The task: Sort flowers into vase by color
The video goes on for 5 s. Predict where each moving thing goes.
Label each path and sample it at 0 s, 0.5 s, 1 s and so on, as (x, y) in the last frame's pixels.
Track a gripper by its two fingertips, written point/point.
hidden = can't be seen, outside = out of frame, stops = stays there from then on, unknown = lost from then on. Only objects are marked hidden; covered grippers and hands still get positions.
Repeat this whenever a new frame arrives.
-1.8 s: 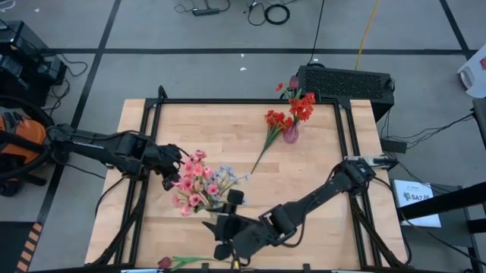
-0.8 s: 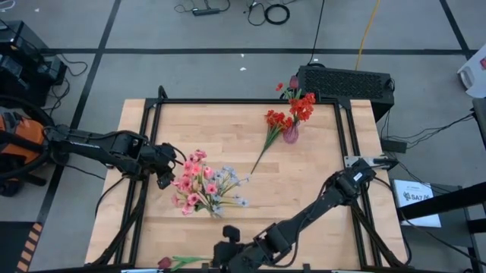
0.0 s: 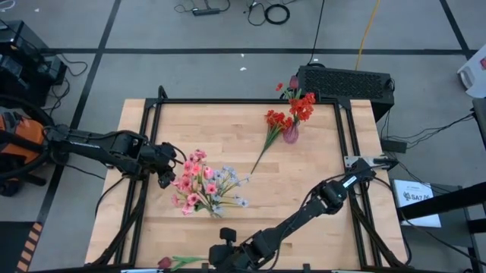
dark red tulip: (200, 263) (200, 263) (201, 261) (222, 248) (253, 239) (261, 226) (268, 204) (280, 163) (305, 136) (308, 128) (290, 127)
robot's left gripper: (172, 170)/(175, 176) (172, 170)/(175, 175) (173, 168)/(175, 174) (173, 168)/(175, 174) (173, 168)/(175, 174) (173, 168)/(175, 174) (175, 168)/(178, 174) (180, 167)/(183, 172) (181, 166)/(184, 171) (183, 163)/(186, 167) (183, 162)/(186, 168)
robot's right gripper: (210, 264)/(210, 261) (207, 267)/(207, 257) (215, 260)/(214, 254) (233, 245)/(233, 245) (275, 238)/(275, 238) (277, 233)/(277, 232) (276, 218)/(276, 218) (288, 180)/(288, 180) (304, 155)/(304, 155) (309, 148)/(309, 148) (286, 147)/(286, 147)

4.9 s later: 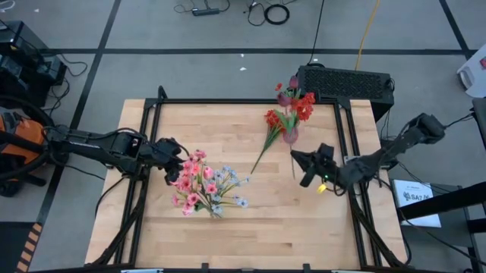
dark red tulip: (288, 133) (296, 113) (303, 108) (308, 104) (300, 101) (290, 98) (283, 99) (297, 96) (306, 102) (298, 140) (291, 178)
robot's right gripper: (292, 152)/(292, 152) (295, 132)/(295, 132) (310, 119)/(310, 119) (305, 115)/(305, 115) (302, 106)/(302, 106) (292, 107)/(292, 107) (289, 109)/(289, 109) (304, 104)/(304, 104) (294, 115)/(294, 115) (296, 163)/(296, 163) (304, 192)/(304, 191)

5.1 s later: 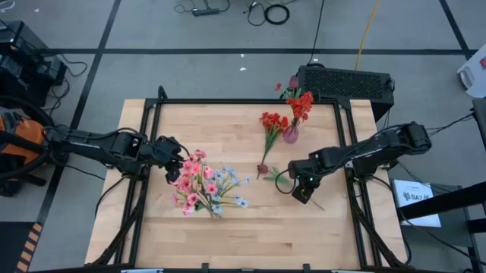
dark red tulip: (289, 186) (288, 189) (287, 189) (287, 190) (303, 157) (319, 125) (314, 125) (296, 146) (301, 139) (311, 123) (320, 110)
robot's right gripper: (303, 193)/(303, 192) (288, 189)/(291, 184) (283, 188)/(285, 183) (282, 185)/(283, 185) (292, 141)/(292, 140) (322, 110)/(322, 110) (325, 115)/(325, 115) (304, 138)/(304, 138) (276, 146)/(276, 146) (314, 111)/(314, 111) (318, 111)/(318, 111)

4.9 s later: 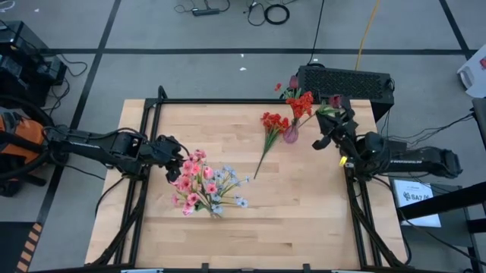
dark red tulip: (320, 111) (322, 109) (320, 107) (315, 107) (303, 110) (295, 116) (291, 119) (294, 118) (298, 117) stops
robot's right gripper: (316, 111)/(316, 111) (320, 108)/(320, 108) (320, 104)/(320, 104) (316, 101)/(316, 101) (302, 108)/(302, 108) (294, 114)/(294, 114) (292, 117)/(292, 117) (292, 116)/(294, 115) (295, 118)/(299, 112) (309, 118)/(314, 112) (308, 138)/(313, 137)

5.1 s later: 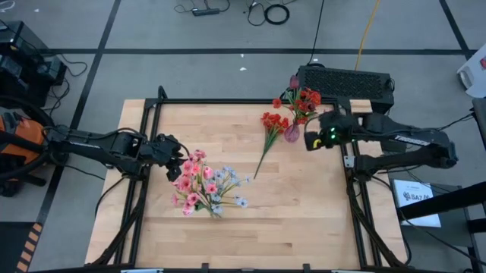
red flower bunch with green stem: (270, 140) (270, 140) (270, 140) (270, 140) (270, 140) (269, 140) (266, 164) (270, 184) (290, 178) (305, 164) (311, 146)
robot's left gripper: (183, 156)/(186, 162) (183, 157)/(186, 163) (183, 157)/(185, 163) (183, 157)/(185, 163) (183, 157)/(185, 164) (183, 158)/(184, 164) (183, 158)/(184, 165) (183, 155)/(185, 162) (190, 160)/(190, 167) (195, 167)/(194, 174) (187, 164)/(185, 171)
robot's right gripper: (306, 143)/(311, 142) (285, 165)/(288, 165) (266, 157)/(266, 157) (261, 151)/(264, 151) (259, 148)/(268, 149) (262, 148)/(268, 149) (259, 171)/(260, 171) (277, 188)/(277, 187) (297, 178)/(297, 178) (308, 179)/(308, 178) (307, 175)/(307, 174)

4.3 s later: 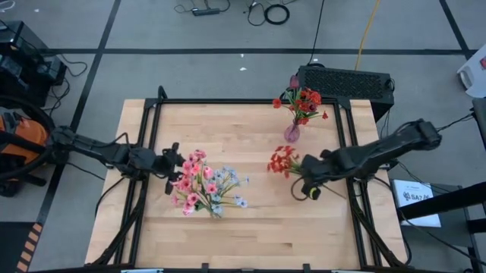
red flower bunch with green stem: (302, 171) (309, 153) (315, 135) (321, 117) (333, 123) (345, 129) (338, 124) (326, 117) (316, 111) (308, 110) (300, 111)
robot's right gripper: (310, 178)/(310, 178) (307, 175)/(308, 175) (302, 162)/(303, 162) (320, 126)/(321, 126) (307, 141)/(307, 141) (325, 130)/(326, 130) (321, 123)/(321, 122) (308, 120)/(309, 120) (306, 112)/(306, 112) (299, 113)/(299, 113) (293, 116)/(294, 116)

